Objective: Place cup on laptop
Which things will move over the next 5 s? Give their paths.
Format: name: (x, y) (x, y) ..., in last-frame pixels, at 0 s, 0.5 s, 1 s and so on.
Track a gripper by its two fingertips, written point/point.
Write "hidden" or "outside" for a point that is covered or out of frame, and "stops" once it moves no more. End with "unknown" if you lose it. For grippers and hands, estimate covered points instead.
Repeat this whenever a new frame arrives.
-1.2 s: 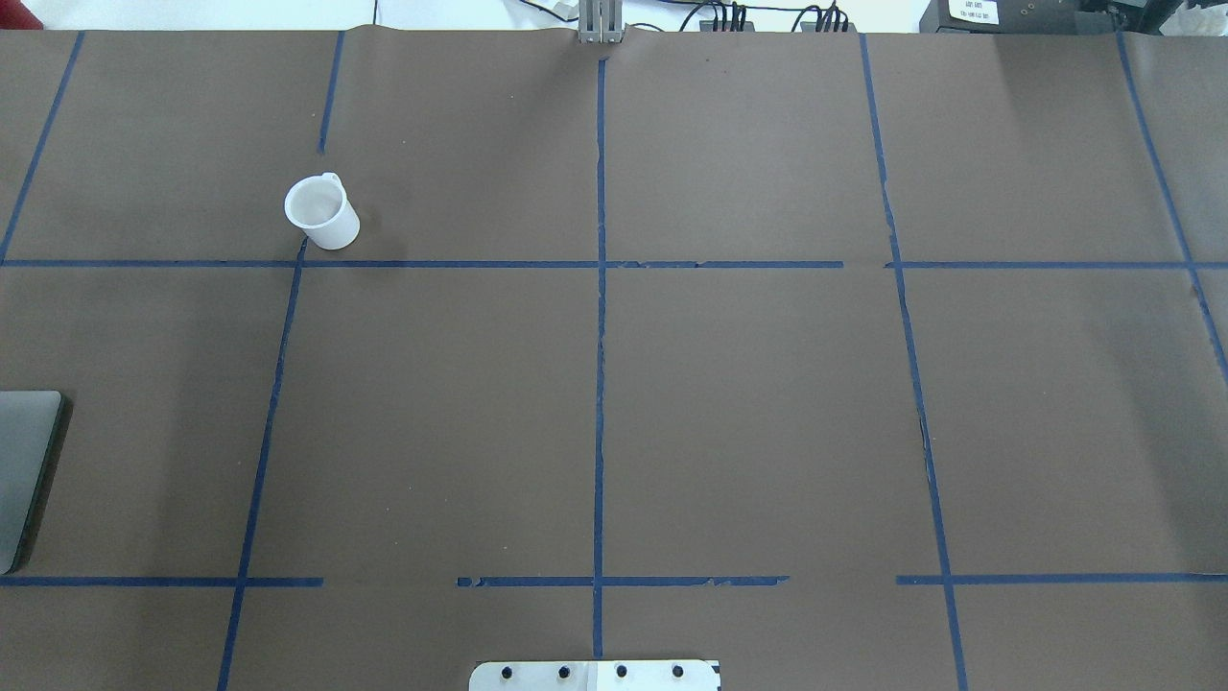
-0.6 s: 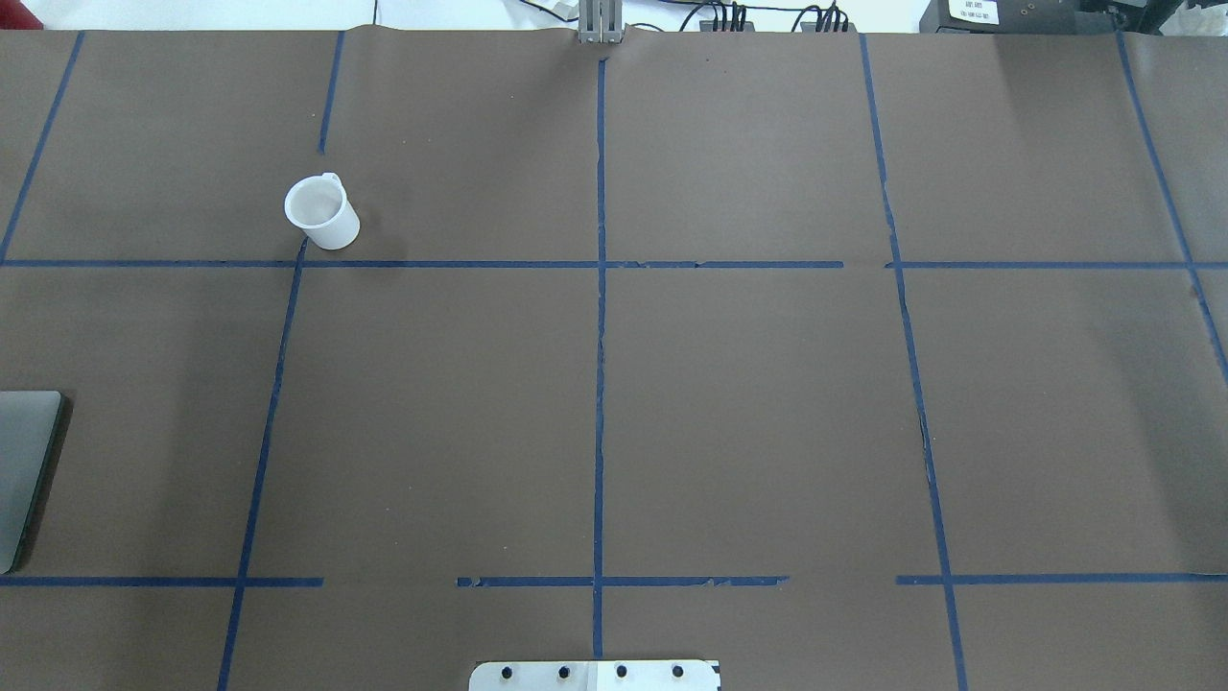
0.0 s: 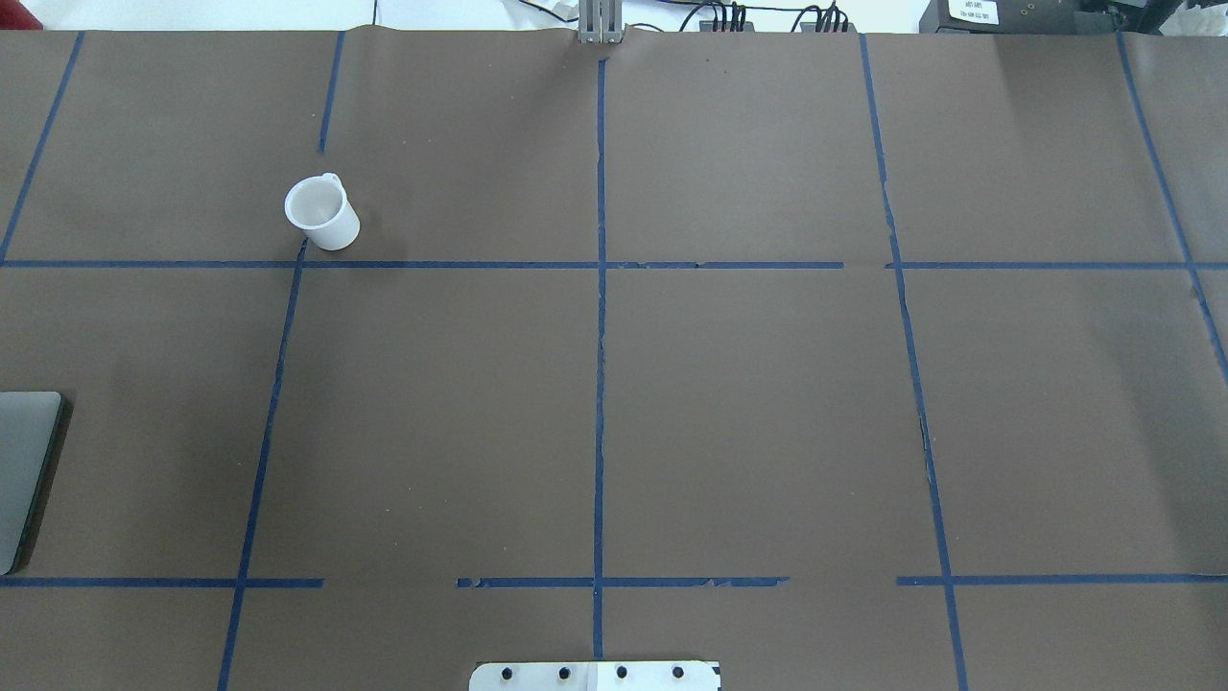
white cup with handle: (322, 211) (322, 211) (322, 211) (322, 211) (318, 200) (280, 180) (125, 192) (0, 238) hidden hidden hidden
black robot gripper: outside outside outside (307, 184)/(365, 186) (313, 170)/(346, 171) (281, 148)/(297, 148) (217, 127)/(232, 127) outside outside outside outside

